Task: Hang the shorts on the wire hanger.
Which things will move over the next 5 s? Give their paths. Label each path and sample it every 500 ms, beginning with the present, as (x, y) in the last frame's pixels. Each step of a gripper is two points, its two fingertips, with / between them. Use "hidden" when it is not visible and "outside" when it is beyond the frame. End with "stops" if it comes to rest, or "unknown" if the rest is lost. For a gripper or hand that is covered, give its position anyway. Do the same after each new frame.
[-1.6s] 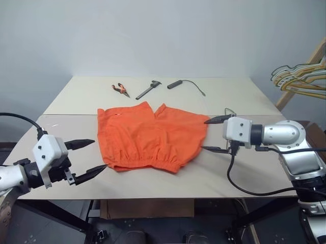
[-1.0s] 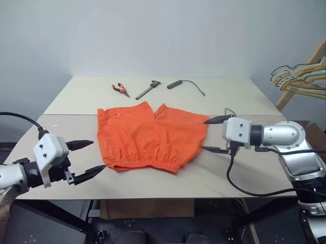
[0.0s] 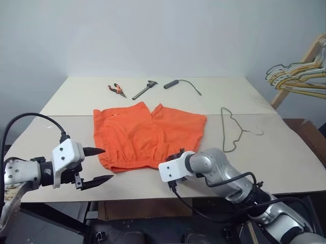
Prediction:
orange shorts: (146, 136) (143, 134) (142, 132) (143, 133) (142, 132) (142, 131) (145, 131) (159, 131) (165, 130) stops
green wire hanger: (235, 130) (231, 128) (227, 127) (227, 128) (227, 127) (226, 127) (226, 127) (227, 127) (230, 127) (231, 127) (232, 127)
left gripper: (105, 150)/(114, 175) (106, 150)/(115, 175) (106, 152)/(115, 176) (104, 157)/(111, 182) (102, 162)/(108, 186) (96, 170)/(101, 194) (96, 169)/(101, 194) (96, 170)/(101, 194) (97, 168)/(102, 192) (98, 159)/(102, 182) (103, 145)/(105, 165)
right gripper: (166, 159)/(167, 167) (180, 148)/(181, 154) (189, 138)/(189, 145) (172, 137)/(172, 155) (145, 151)/(146, 164) (146, 151)/(148, 156) (154, 154)/(155, 157) (185, 149)/(188, 154) (188, 145)/(195, 163) (172, 150)/(174, 168) (178, 160)/(179, 164)

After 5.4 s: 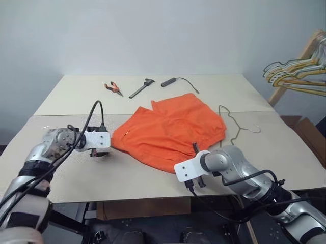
orange shorts: (170, 132) (171, 133) (158, 129) (142, 139) (142, 148) (141, 151) (140, 152) (135, 155) stops
green wire hanger: (233, 128) (235, 129) (226, 127) (229, 127) (226, 127) (225, 127) (224, 127) (217, 125) (214, 125) (212, 117) (195, 95)
left gripper: (112, 136)/(112, 151) (117, 139)/(117, 142) (105, 151)/(105, 154) (90, 179)/(90, 182) (94, 185)/(94, 194) (115, 162)/(114, 192) (135, 144)/(140, 171) (135, 150)/(139, 176) (137, 152)/(140, 178) (138, 137)/(145, 159) (141, 101)/(152, 111)
right gripper: (185, 165)/(186, 168) (184, 164)/(185, 167) (182, 152)/(183, 156) (177, 150)/(179, 153) (186, 162)/(188, 169) (191, 145)/(199, 165) (203, 128)/(214, 130) (199, 135)/(206, 138) (200, 137)/(204, 139) (203, 132)/(206, 133) (193, 119)/(195, 121)

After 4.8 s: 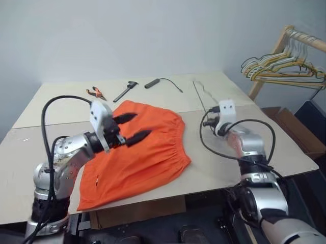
green wire hanger: (212, 106) (170, 78) (159, 83) (153, 85) (135, 75) (121, 66) (128, 70) (127, 77) (184, 76) (225, 151) (220, 150)
left gripper: (138, 114)/(152, 131) (147, 82)/(153, 81) (146, 83)/(149, 82) (145, 82)/(147, 82) (124, 77)/(127, 77) (107, 73)/(110, 74) (113, 77)/(116, 78) (107, 84)/(117, 83) (134, 131)/(140, 151) (133, 155)/(134, 179) (132, 157)/(134, 181)
right gripper: (203, 124)/(205, 125) (179, 113)/(180, 115) (175, 119)/(174, 121) (174, 120)/(168, 128) (173, 128)/(169, 139) (166, 136)/(167, 150) (156, 140)/(156, 149) (156, 141)/(156, 143) (187, 129)/(187, 131) (231, 178)/(231, 180) (225, 176)/(225, 178)

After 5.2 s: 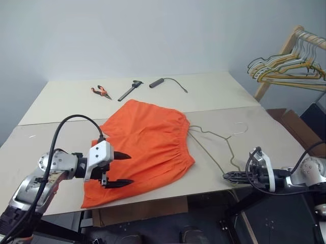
orange shorts: (139, 153) (138, 153) (139, 153) (147, 148) (144, 146) (139, 147) (134, 150) (133, 151) stops
green wire hanger: (218, 150) (212, 145) (197, 140) (198, 127) (188, 116) (175, 112) (161, 114) (159, 114) (156, 113) (154, 111) (152, 111)
left gripper: (132, 158)/(134, 181) (130, 157)/(132, 180) (130, 156)/(133, 179) (130, 156)/(133, 178) (132, 124)/(139, 146) (139, 103)/(142, 124) (144, 97)/(142, 119) (142, 102)/(141, 117) (138, 104)/(139, 114) (135, 106)/(137, 112) (131, 107)/(134, 112)
right gripper: (223, 175)/(223, 177) (218, 171)/(218, 174) (207, 166)/(207, 168) (204, 152)/(204, 154) (201, 144)/(201, 146) (197, 136)/(196, 138) (191, 133)/(190, 135) (202, 129)/(198, 134) (217, 122)/(208, 131) (232, 114)/(218, 128) (216, 132)/(207, 142)

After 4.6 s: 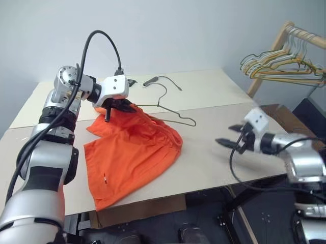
orange shorts: (129, 152) (131, 153) (133, 154) (138, 156) (145, 160) (148, 160) (151, 155) (154, 148) (153, 149) (156, 150) (157, 151)
green wire hanger: (153, 110) (151, 111) (149, 112) (147, 114) (146, 120) (150, 118) (146, 118) (143, 114) (145, 115) (148, 115) (150, 117)
left gripper: (134, 106)/(137, 112) (130, 107)/(133, 113) (127, 108)/(129, 113) (125, 109)/(127, 114) (123, 114)/(125, 120) (127, 112)/(129, 118) (124, 111)/(126, 117) (123, 108)/(125, 113) (125, 109)/(128, 115) (128, 109)/(131, 116) (130, 112)/(133, 118)
right gripper: (228, 128)/(215, 140) (212, 134)/(204, 142) (196, 140)/(193, 145) (192, 143)/(192, 145) (200, 143)/(199, 146) (201, 142)/(201, 145) (199, 129)/(199, 131) (193, 115)/(193, 117) (182, 117)/(180, 122) (185, 116)/(179, 129) (181, 117)/(176, 129)

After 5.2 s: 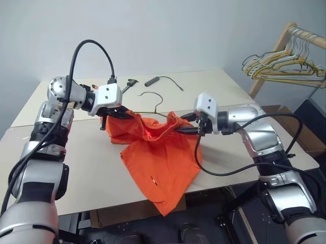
orange shorts: (157, 151) (159, 152) (176, 144) (209, 135) (251, 134) (292, 129) (293, 132) (295, 136) (295, 136) (297, 140) (303, 145)
green wire hanger: (150, 117) (152, 116) (181, 104) (231, 96) (283, 98) hidden hidden hidden hidden hidden hidden
left gripper: (130, 112)/(133, 118) (133, 109)/(135, 119) (127, 78)/(135, 100) (132, 78)/(140, 102) (136, 76)/(144, 97) (141, 77)/(150, 96) (144, 79)/(152, 101) (147, 81)/(154, 106) (148, 82)/(156, 107) (141, 92)/(151, 114) (127, 109)/(140, 129)
right gripper: (179, 117)/(174, 130) (179, 123)/(175, 128) (201, 118)/(199, 121) (241, 112)/(240, 114) (287, 107)/(285, 109) outside outside outside (324, 51)/(314, 56) (281, 62)/(265, 73) (218, 94)/(194, 111)

